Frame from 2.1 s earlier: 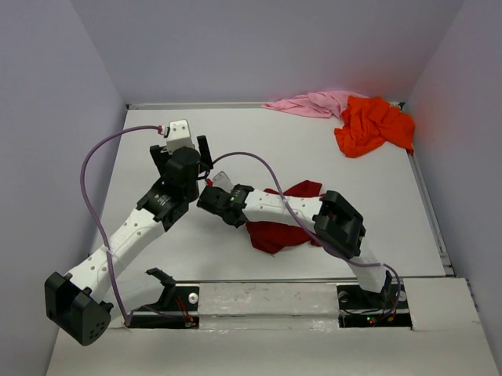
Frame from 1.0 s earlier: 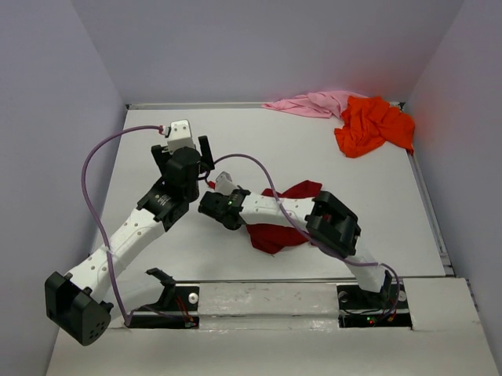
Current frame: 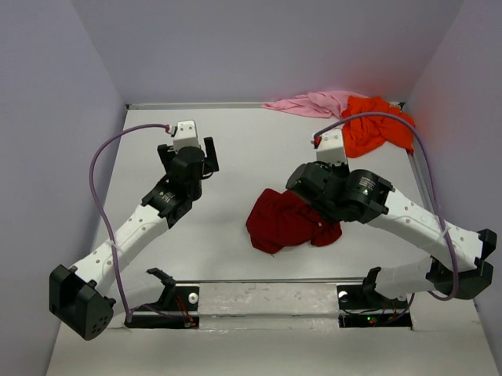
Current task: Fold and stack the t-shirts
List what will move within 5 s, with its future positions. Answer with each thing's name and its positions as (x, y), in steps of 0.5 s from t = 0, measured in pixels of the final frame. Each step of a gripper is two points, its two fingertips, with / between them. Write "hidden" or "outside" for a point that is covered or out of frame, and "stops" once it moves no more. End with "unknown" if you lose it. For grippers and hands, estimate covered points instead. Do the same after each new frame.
dark red t-shirt: (292, 219) (292, 219) (296, 206) (292, 199) (301, 196) (325, 206) (308, 213) (311, 209) (319, 206) (312, 204) (308, 185)
robot's left gripper: (178, 156)/(207, 152) (180, 156)/(209, 153) (192, 163)/(219, 162) (183, 159)/(211, 156) (182, 159)/(210, 155) (199, 167)/(225, 165) (198, 160)/(226, 158) (198, 160)/(225, 158) (200, 160)/(227, 158) stops
robot's right gripper: (335, 174)/(335, 174) (313, 197)/(313, 197) (297, 153)/(297, 153) (252, 96)/(252, 96) (357, 78)/(357, 78) (408, 106)/(408, 106) (340, 131)/(340, 131) (354, 115)/(354, 115) (400, 94)/(400, 94) (361, 81)/(361, 81) (371, 50)/(371, 50)

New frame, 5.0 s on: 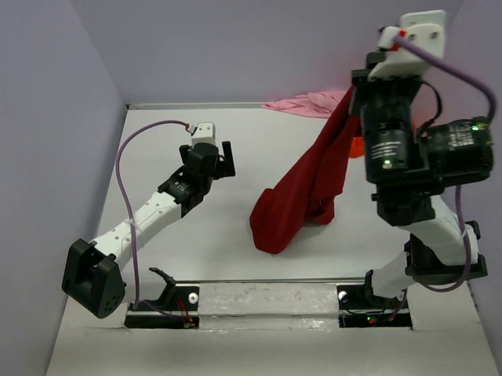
dark red t-shirt: (307, 185) (351, 185) (334, 218) (332, 229) (333, 229) (333, 226) (333, 226) (336, 225) (336, 225) (335, 224) (319, 209)
robot's left gripper: (202, 162)/(229, 161) (204, 163)/(231, 162) (206, 164)/(232, 163) (206, 163)/(232, 163) (205, 163)/(232, 162) (203, 161)/(230, 160) (199, 160)/(226, 159) (220, 159)/(246, 158) (274, 197)/(295, 198) (290, 203)/(306, 204) (285, 194)/(285, 194)
robot's right gripper: (372, 50)/(372, 50) (445, 53)/(445, 53) (351, 150)/(351, 150) (341, 185)/(341, 185) (335, 187)/(335, 187) (352, 139)/(352, 139) (381, 146)/(381, 146) (401, 149)/(401, 149) (396, 150)/(396, 150) (394, 150)/(394, 150) (385, 149)/(385, 149)

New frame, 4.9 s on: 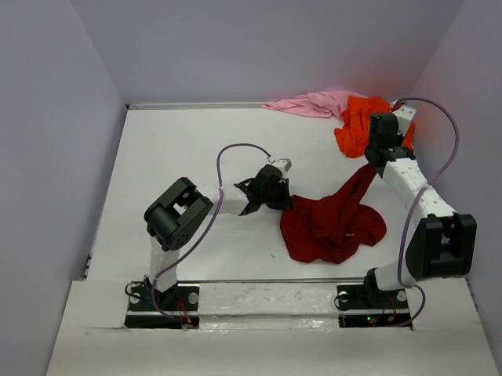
dark red t-shirt: (333, 222) (265, 158) (273, 170) (275, 179) (271, 182) (268, 185) (265, 188) stops
robot's left gripper: (292, 204)/(292, 204) (218, 111)/(218, 111) (202, 122)/(202, 122) (183, 119)/(183, 119) (193, 142)/(193, 142) (197, 149)/(197, 149) (186, 184)/(207, 175) (199, 189)/(218, 180) (194, 191)/(214, 181) (194, 205)/(213, 196) (201, 208)/(220, 200)
robot's right gripper: (389, 149)/(389, 149) (365, 145)/(365, 145) (366, 120)/(366, 120) (389, 104)/(389, 104) (355, 137)/(355, 137) (354, 146)/(354, 146) (350, 171)/(350, 171) (348, 172)/(348, 172) (346, 175)/(346, 175) stops

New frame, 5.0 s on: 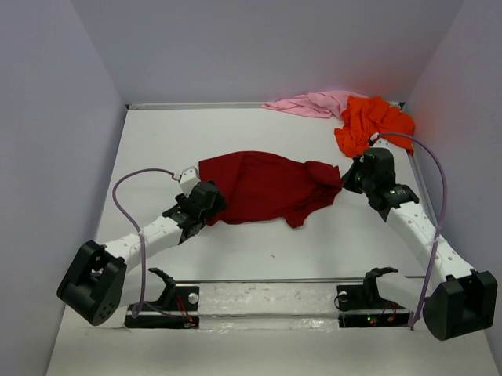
dark red t-shirt: (265, 188) (267, 190) (267, 190) (267, 190) (267, 190) (267, 190) (267, 189) (257, 185) (237, 194) (240, 181) (245, 161)
robot's left gripper: (201, 208)/(220, 200) (211, 221)/(231, 214) (204, 201)/(225, 194) (203, 210)/(224, 204) (200, 215)/(220, 207) (215, 221)/(221, 219) (219, 196)/(219, 196) (194, 144)/(194, 144) (158, 119)/(158, 119) (147, 110)/(147, 110) (134, 105)/(134, 105)
robot's right gripper: (343, 177)/(343, 177) (343, 178)/(343, 178) (344, 181)/(344, 181) (343, 182)/(343, 182) (342, 182)/(342, 182) (340, 182)/(340, 182) (339, 182)/(339, 182) (340, 181)/(340, 181) (341, 180)/(341, 180) (349, 154)/(349, 154) (378, 118)/(378, 118)

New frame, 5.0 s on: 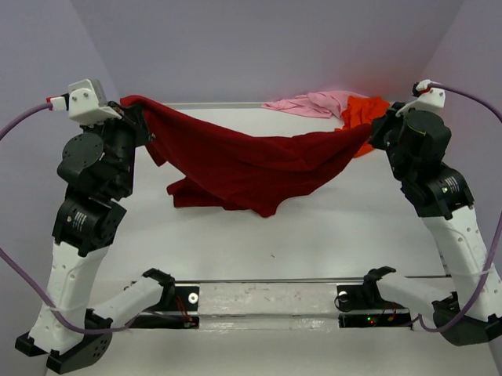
dark red t-shirt: (245, 161) (254, 170) (262, 184) (263, 184) (262, 181) (261, 178) (261, 176) (261, 175) (262, 174) (269, 169) (271, 168)
robot's left gripper: (136, 103)/(136, 103) (116, 93)/(116, 93) (176, 100)/(176, 100) (164, 123)/(189, 113) (168, 154)/(194, 147) (161, 154)/(187, 145) (158, 155)/(185, 146) (157, 155)/(183, 146) (156, 156)/(182, 147) (171, 161)/(196, 154) (182, 176)/(206, 169)
robot's right gripper: (376, 118)/(376, 118) (423, 86)/(423, 86) (356, 87)/(356, 87) (344, 106)/(356, 107) (260, 183)/(275, 176) (211, 235)/(223, 221) (206, 252)/(217, 238) (203, 246)/(207, 241) (241, 235)/(241, 235) (299, 199)/(299, 199) (312, 185)/(312, 185)

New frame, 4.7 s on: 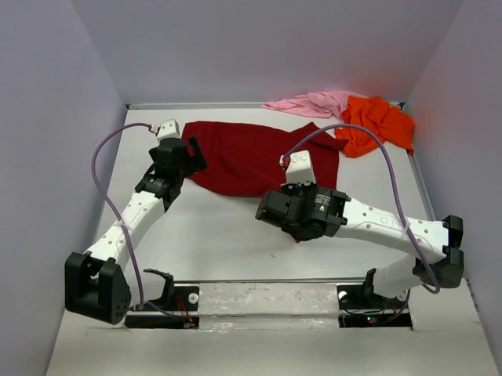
dark red t-shirt: (271, 168) (271, 168) (272, 168) (274, 168) (278, 169) (282, 175) (282, 173) (282, 175) (282, 175) (282, 175) (286, 179)
robot's left gripper: (176, 164)/(201, 157) (186, 171)/(208, 165) (183, 171)/(205, 165) (182, 178)/(202, 173) (195, 178)/(195, 178) (200, 167)/(200, 167) (194, 162)/(210, 160) (187, 158)/(203, 154) (189, 161)/(203, 155) (198, 159)/(205, 156) (215, 176)/(215, 176)
robot's right gripper: (308, 190)/(308, 190) (313, 187)/(313, 187) (316, 188)/(316, 188) (323, 188)/(323, 188) (338, 185)/(338, 185) (332, 185)/(332, 185) (324, 186)/(324, 186) (319, 190)/(319, 190) (321, 193)/(321, 193) stops

